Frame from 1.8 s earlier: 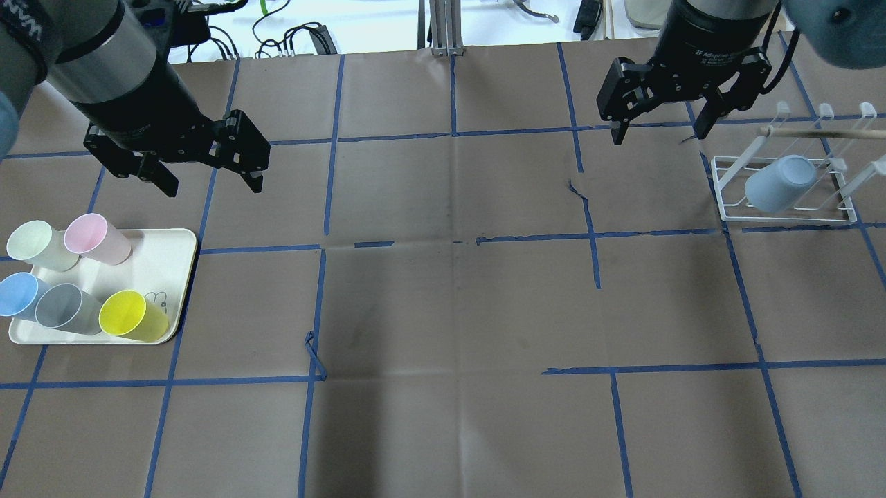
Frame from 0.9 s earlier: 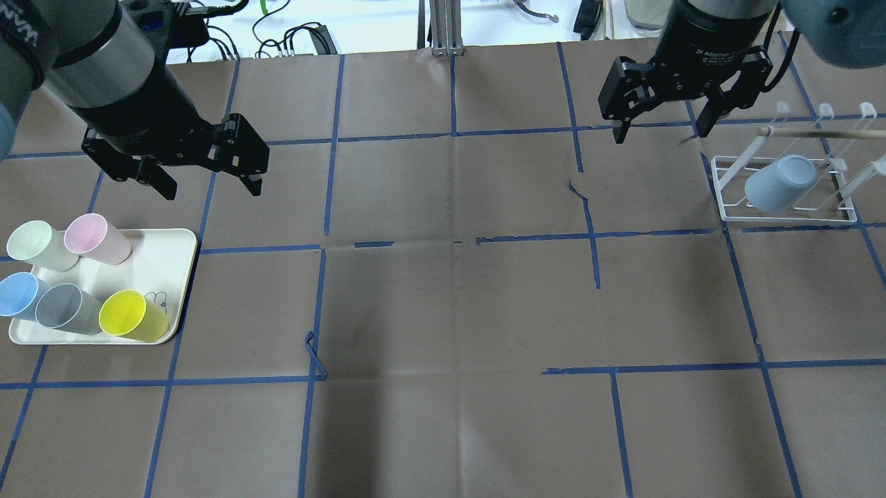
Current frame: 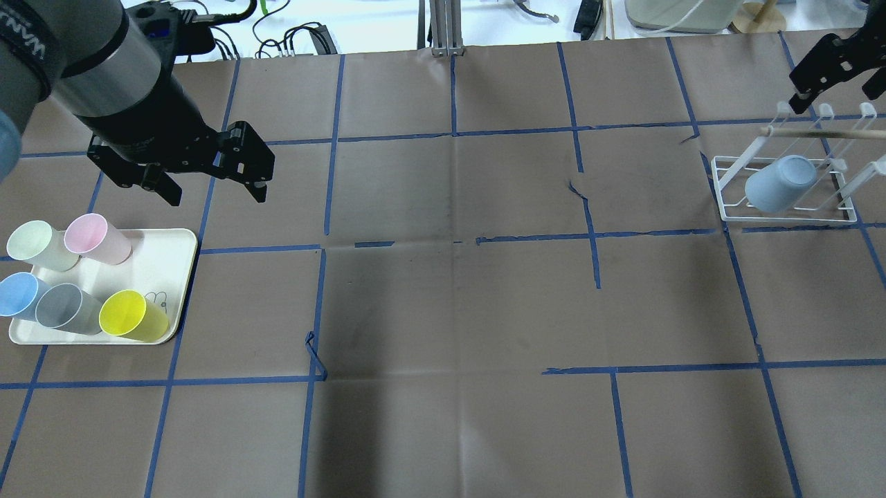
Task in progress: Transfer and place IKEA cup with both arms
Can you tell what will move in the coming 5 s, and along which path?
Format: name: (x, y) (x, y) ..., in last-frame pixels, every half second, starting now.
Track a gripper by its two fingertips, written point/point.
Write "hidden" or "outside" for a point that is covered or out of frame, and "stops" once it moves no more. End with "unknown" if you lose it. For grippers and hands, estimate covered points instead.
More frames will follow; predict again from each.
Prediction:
light blue cup: (779, 184) (779, 184) (779, 184) (779, 184) (779, 184) (781, 184) (784, 182) (798, 170) (813, 157) (810, 146) (718, 158)
robot's left gripper: (184, 199)/(261, 195) (184, 201)/(261, 197) (185, 201)/(262, 197) (186, 201)/(263, 197) (187, 201)/(264, 197) (187, 201)/(264, 197) (187, 201)/(264, 196) (187, 200)/(264, 195) (187, 198)/(263, 195) (183, 195)/(256, 200) (243, 218)/(302, 214)
robot's right gripper: (796, 106)/(864, 93) (794, 132)/(853, 118) (765, 164)/(821, 153) (763, 175)/(818, 164) (770, 180)/(825, 170) (769, 182)/(822, 172) (774, 186)/(813, 179) (786, 173)/(825, 165) (807, 157)/(850, 149) (809, 146)/(853, 140) (720, 154)/(750, 166)

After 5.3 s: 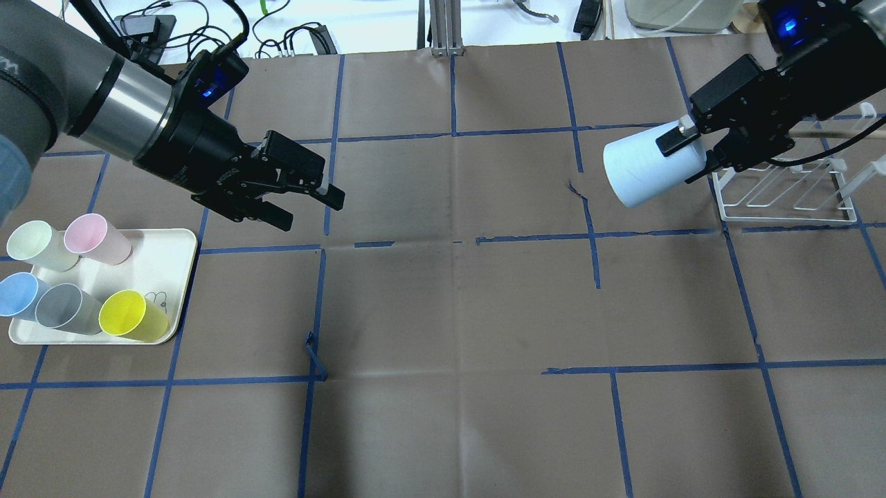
light blue cup: (652, 165) (565, 172) (476, 155) (445, 156) (442, 158) (435, 156) (433, 156) (429, 157) (425, 159) (400, 193) (310, 243)
robot's left gripper: (296, 223)/(343, 203) (365, 216)/(391, 166) (387, 205)/(402, 147) (379, 167)/(390, 107) (382, 150)/(392, 94) (411, 160)/(424, 118) (419, 144)/(422, 135) (418, 141)/(420, 134) (418, 137)/(419, 134) (404, 169)/(405, 167) (324, 231)/(326, 230)
robot's right gripper: (658, 151)/(679, 176) (576, 155)/(583, 194) (483, 136)/(489, 180) (457, 140)/(464, 184) (454, 141)/(461, 186) (447, 138)/(455, 183) (448, 135)/(455, 182) (457, 113)/(466, 180) (504, 107)/(512, 170) (559, 120)/(587, 168) (600, 121)/(656, 147)

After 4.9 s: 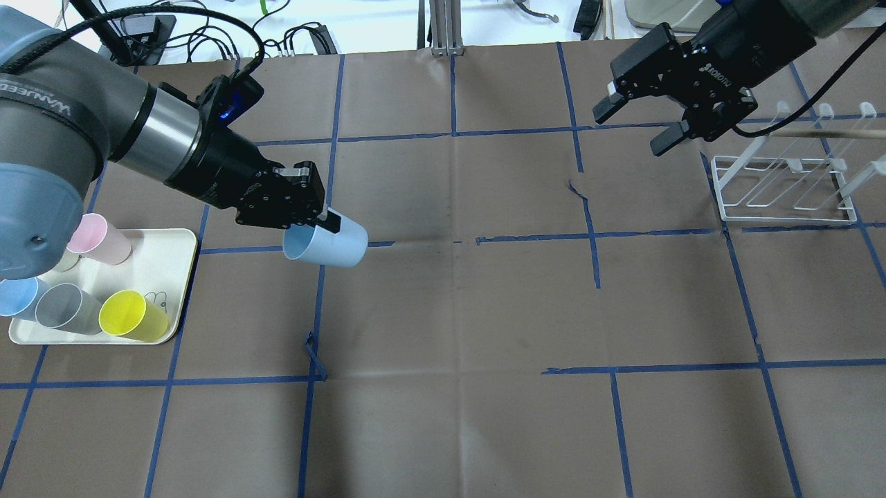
light blue cup: (325, 239) (217, 255) (156, 239) (141, 243) (145, 250) (148, 253) stops
robot's left gripper: (337, 226)/(339, 225) (234, 247)/(237, 247) (179, 231)/(181, 230) (160, 238)/(162, 237) (165, 244)/(167, 244) (166, 248)/(168, 247) (167, 252)/(175, 251) (152, 250)/(184, 248) (119, 236)/(177, 233) (146, 216)/(210, 216) (182, 174)/(251, 178)
robot's right gripper: (595, 120)/(648, 149) (610, 132)/(685, 134) stops

